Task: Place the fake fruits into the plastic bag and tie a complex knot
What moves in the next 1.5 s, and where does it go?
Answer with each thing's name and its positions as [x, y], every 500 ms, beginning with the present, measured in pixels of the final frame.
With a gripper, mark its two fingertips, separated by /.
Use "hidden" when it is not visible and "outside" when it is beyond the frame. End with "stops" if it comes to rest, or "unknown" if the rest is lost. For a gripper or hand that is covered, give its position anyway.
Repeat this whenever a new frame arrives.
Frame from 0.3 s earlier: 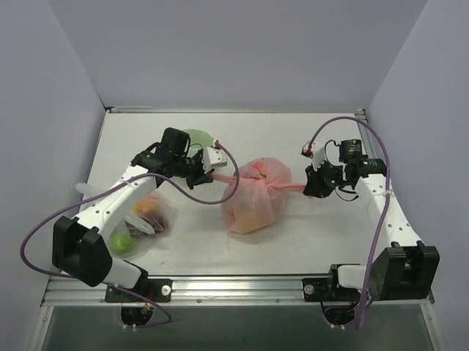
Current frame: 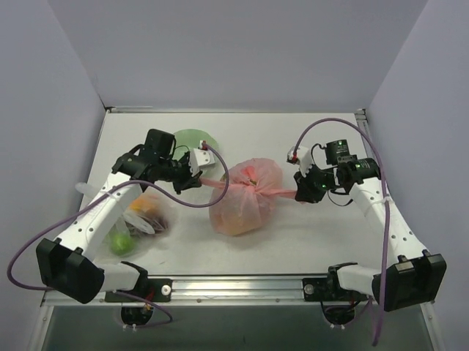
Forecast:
pink plastic bag with fake fruits: [245, 197] [243, 209] [242, 222] [242, 222]
robot's left gripper: [200, 184]/[200, 184] [190, 202]/[193, 209] [177, 161]/[194, 179] [160, 175]/[182, 179]
robot's right gripper: [298, 198]/[298, 197] [293, 222]/[297, 216] [303, 194]/[324, 181] [301, 191]/[325, 191]

